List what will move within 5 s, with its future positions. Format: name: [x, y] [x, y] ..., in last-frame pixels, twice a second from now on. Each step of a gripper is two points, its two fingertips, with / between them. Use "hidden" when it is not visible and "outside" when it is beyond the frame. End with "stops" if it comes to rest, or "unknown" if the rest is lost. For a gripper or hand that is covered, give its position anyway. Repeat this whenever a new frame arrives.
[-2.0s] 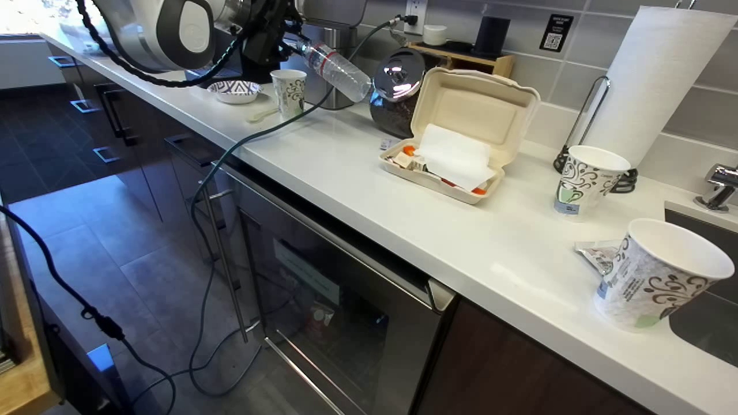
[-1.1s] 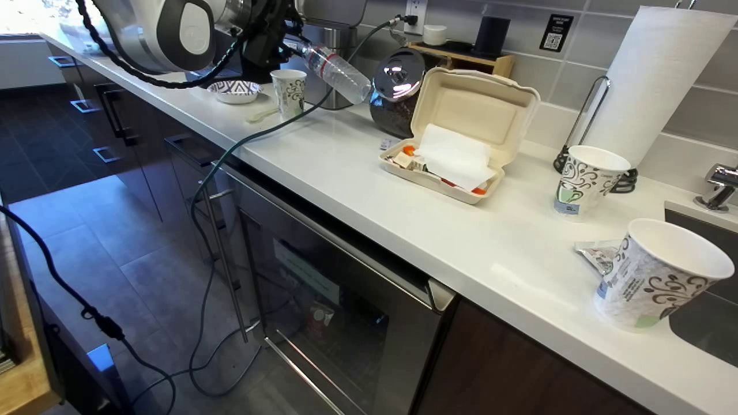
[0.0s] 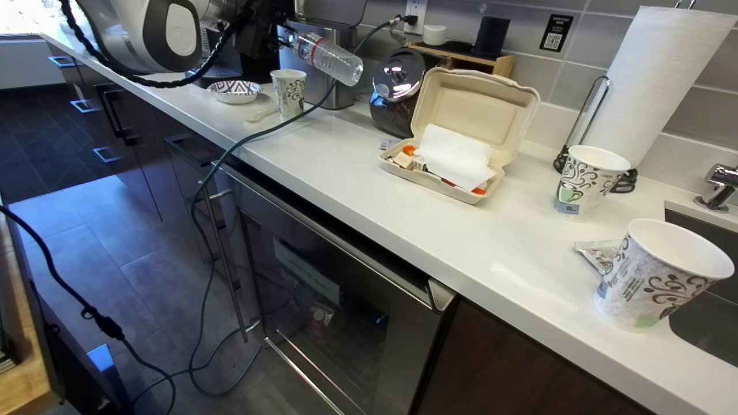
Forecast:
clear plastic water bottle: [326, 58] [312, 51] [316, 69] [321, 77] [326, 74] [332, 64] [326, 56] [313, 49] [314, 56] [315, 63] [320, 65]
gripper: [293, 32]/[290, 45] [278, 28]/[276, 41] [285, 44]/[281, 56] [293, 51]/[288, 62] [298, 48]/[294, 60] [301, 39]/[297, 52] [291, 31]/[288, 44] [279, 27]/[277, 40] [280, 30]/[278, 42] [284, 40]/[281, 52] [290, 39]/[287, 51]

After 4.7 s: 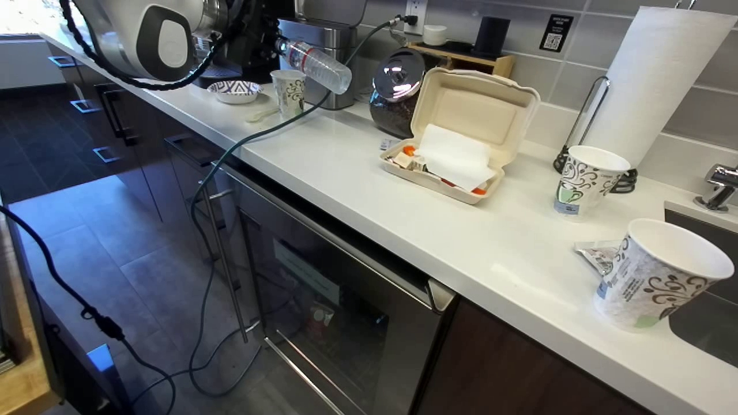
clear plastic water bottle: [316, 67] [323, 64] [329, 60] [329, 56] [330, 51] [330, 49] [330, 47] [330, 46] stops
gripper: [285, 40]/[282, 52] [294, 39]/[290, 51] [298, 39]/[295, 51] [297, 37]/[295, 50] [296, 35]/[295, 48] stops

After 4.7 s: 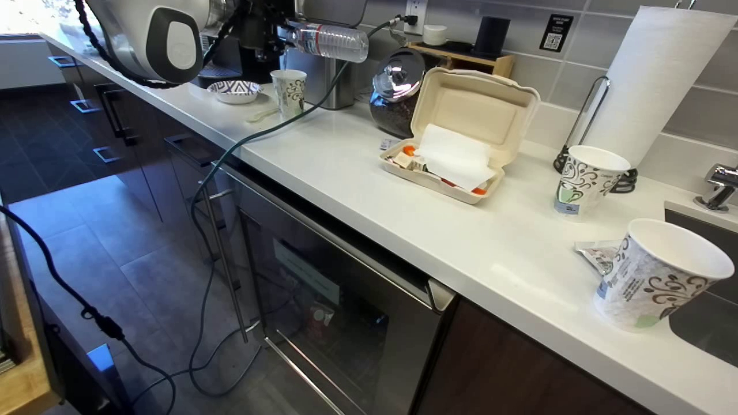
clear plastic water bottle: [330, 41] [330, 40] [331, 38] [330, 36] [330, 36] [329, 37] [329, 39] [331, 50] [333, 60] [332, 71] [333, 71]
gripper: [295, 31]/[294, 44] [294, 29]/[294, 43] [294, 29]/[294, 42] [294, 29]/[294, 42] [294, 28]/[294, 42] [294, 28]/[294, 42] [293, 31]/[293, 44] [294, 37]/[293, 50] [298, 43]/[296, 55] [303, 41]/[298, 53] [320, 31]/[312, 41]

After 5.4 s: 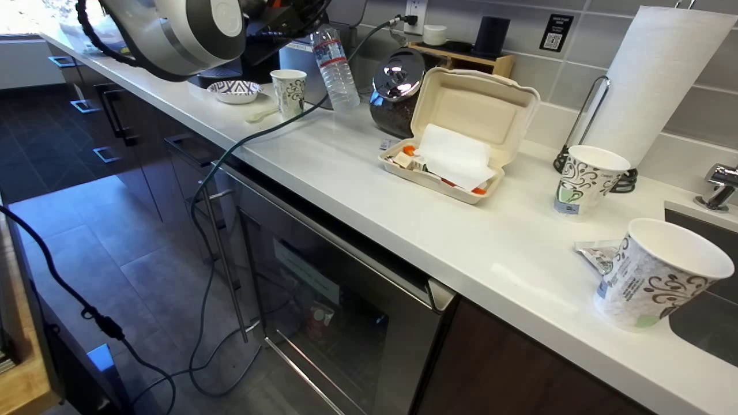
clear plastic water bottle: [334, 71] [330, 84] [330, 90] [332, 95] [338, 97] [342, 92] [344, 82] [343, 82] [341, 87] stops
gripper: [325, 19]/[315, 26] [333, 32]/[322, 33] [334, 31]/[323, 33] [340, 49]/[330, 49] [350, 55]/[340, 53] [355, 50]/[345, 47] [355, 37]/[345, 35] [349, 35]/[339, 35] [345, 43]/[335, 43] [344, 48]/[334, 49] [350, 48]/[325, 49]

